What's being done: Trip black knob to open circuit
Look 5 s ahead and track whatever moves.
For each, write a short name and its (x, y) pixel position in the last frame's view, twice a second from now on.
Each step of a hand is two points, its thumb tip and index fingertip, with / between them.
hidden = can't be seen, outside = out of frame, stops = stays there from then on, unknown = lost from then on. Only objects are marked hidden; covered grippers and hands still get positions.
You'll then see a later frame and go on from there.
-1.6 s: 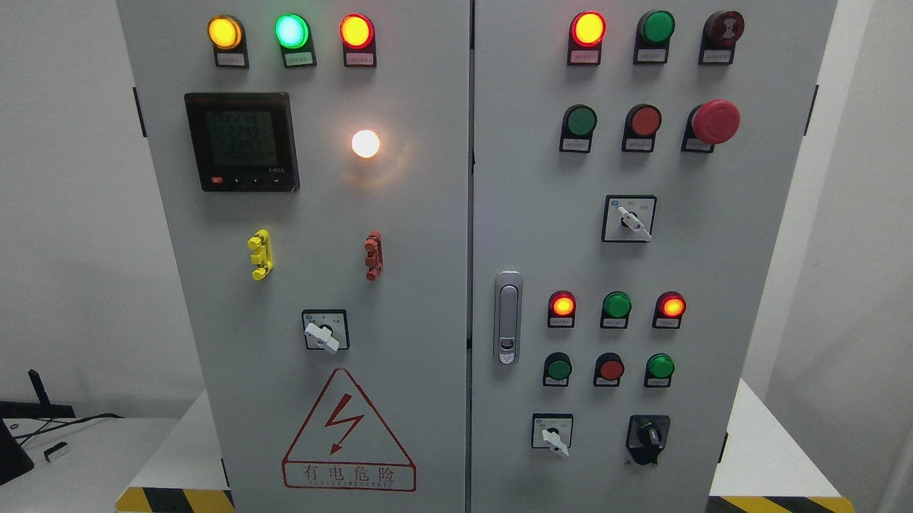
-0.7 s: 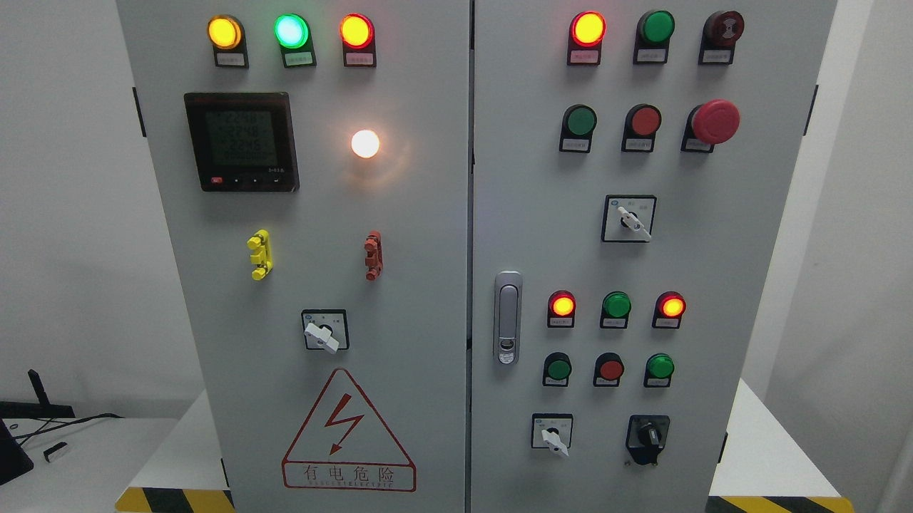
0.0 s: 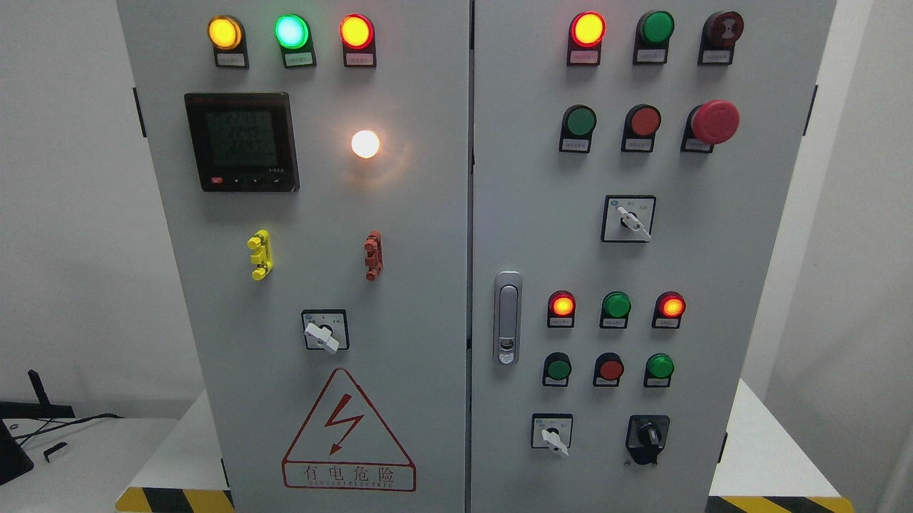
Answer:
right robot hand: outside outside outside outside outside outside outside outside outside (703, 486)/(712, 483) (691, 476)/(700, 469)

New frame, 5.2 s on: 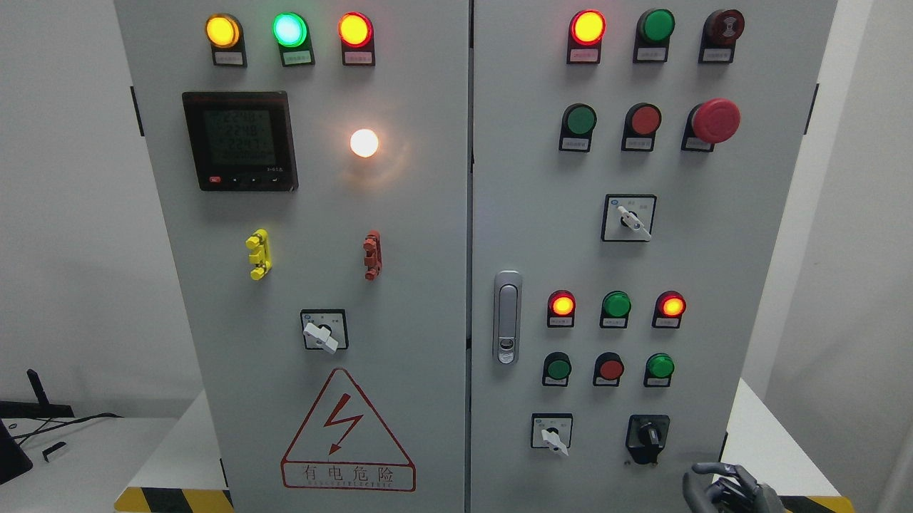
right robot hand: (688, 475)/(695, 467) (680, 473)/(686, 466) (672, 472)/(678, 465) (667, 468)/(672, 461) (661, 462)/(666, 455) (657, 459)/(661, 451) (652, 459)/(658, 451) (647, 460)/(656, 451) (643, 460)/(654, 452) (638, 460)/(651, 451) (634, 460)/(647, 450)

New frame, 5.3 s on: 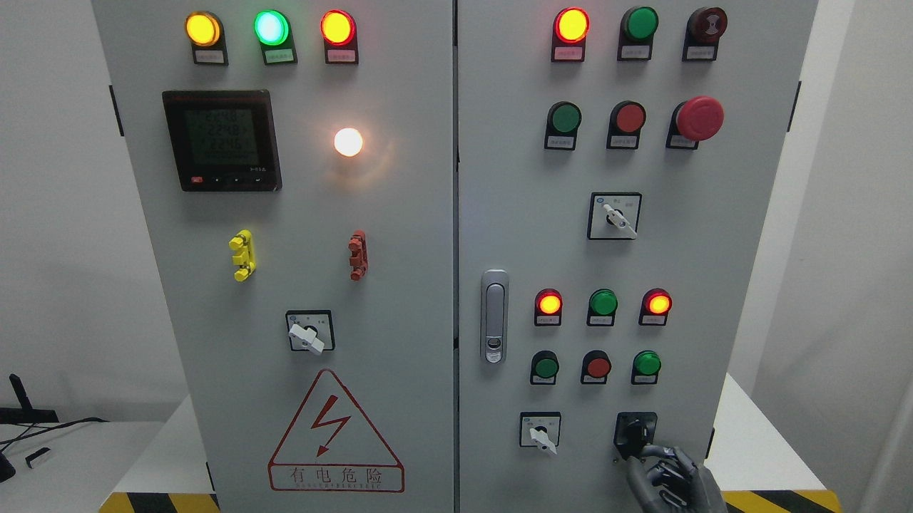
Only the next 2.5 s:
right robot hand: (632, 459)/(643, 449) (627, 460)/(637, 451) (616, 462)/(624, 454) (601, 465)/(607, 457) stops

